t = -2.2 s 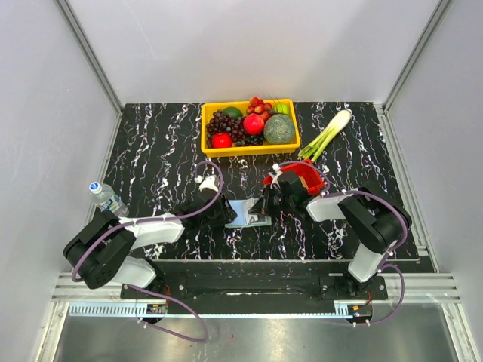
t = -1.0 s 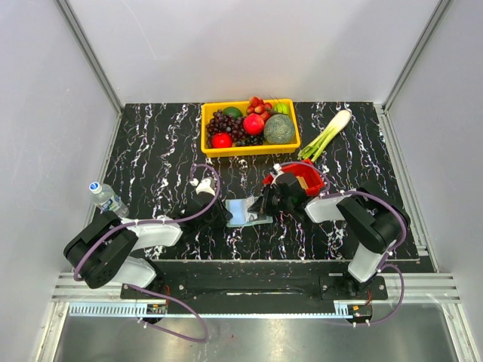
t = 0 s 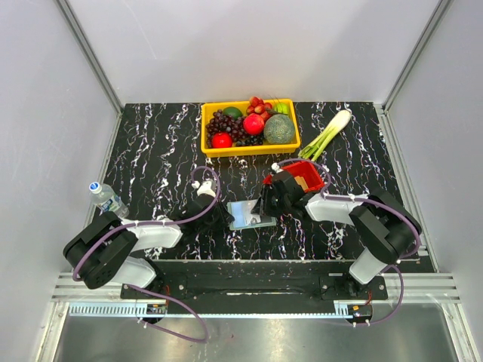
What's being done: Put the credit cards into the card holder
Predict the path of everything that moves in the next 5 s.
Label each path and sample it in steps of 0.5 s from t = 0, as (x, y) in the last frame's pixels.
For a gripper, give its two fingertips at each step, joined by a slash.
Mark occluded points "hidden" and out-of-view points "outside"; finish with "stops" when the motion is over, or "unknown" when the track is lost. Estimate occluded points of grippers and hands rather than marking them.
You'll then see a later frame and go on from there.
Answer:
white credit card: (252, 213) (248, 214) (244, 215) (239, 216) (235, 218) (235, 218) (235, 218) (235, 218) (239, 217) hidden hidden
robot's left gripper: (232, 218)/(233, 218) (233, 218)/(233, 218) (232, 219)/(235, 218) (231, 219)/(235, 218) (222, 222)/(230, 220) (208, 226)/(222, 223) (212, 225)/(226, 222) (221, 224)/(231, 222) (226, 223)/(232, 221) (245, 209)/(249, 208) (255, 210)/(259, 209)
robot's right gripper: (253, 212)/(257, 212) (251, 214)/(252, 215) (245, 216)/(249, 216) (242, 215)/(246, 215) (248, 206)/(256, 206) (260, 212)/(269, 211) (268, 210)/(269, 209) (267, 210)/(267, 210) (264, 213)/(264, 213) stops

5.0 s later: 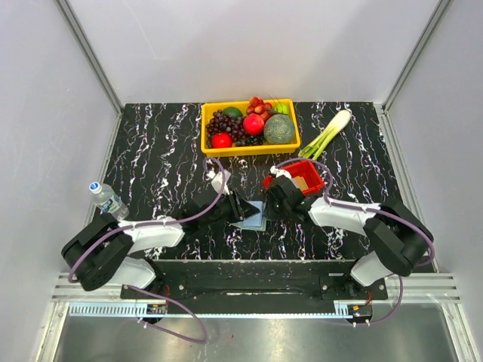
robot's left gripper: (255, 210)/(258, 209) (225, 205)/(239, 203) (235, 216)/(247, 214) (253, 217)/(261, 217) (258, 222)/(265, 222) (252, 222)/(260, 221) (248, 221)/(256, 221) (224, 211)/(239, 209) (223, 213)/(234, 212) (226, 213)/(236, 212) (227, 212)/(237, 211)
robot's right gripper: (265, 214)/(265, 214) (268, 213)/(268, 213) (268, 214)/(268, 214) (270, 215)/(270, 215) (270, 215)/(270, 215) (263, 212)/(267, 212) (262, 211)/(264, 210) (251, 205)/(252, 205) stops

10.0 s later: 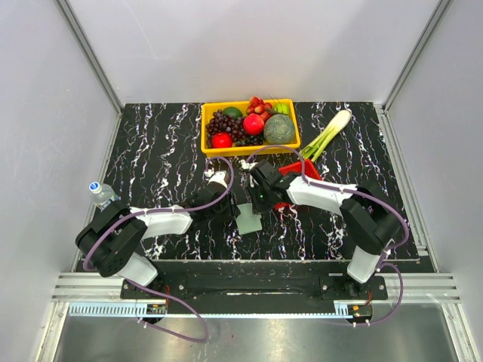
robot's right gripper: (254, 212)/(254, 212) (252, 214)/(252, 214) (251, 215)/(251, 215) (250, 217)/(250, 217) (248, 218)/(248, 218) (246, 217)/(246, 217) (246, 218)/(246, 218) (247, 217)/(247, 217) (245, 216)/(245, 216) (244, 221)/(248, 220) (257, 224)/(267, 220)

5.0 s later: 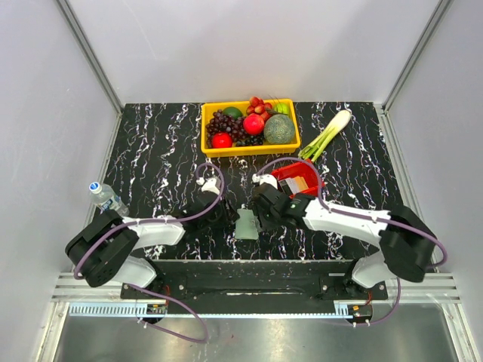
robot's left gripper: (234, 216)/(238, 215) (233, 222)/(240, 221) (238, 226)/(243, 225) (240, 226)/(244, 225) stops
robot's right gripper: (258, 224)/(268, 221) (257, 226)/(268, 224) (249, 231)/(260, 231) (251, 221)/(262, 221) (258, 211)/(267, 208) (255, 215)/(262, 211) (257, 215)/(264, 211) (258, 215)/(261, 214) stops

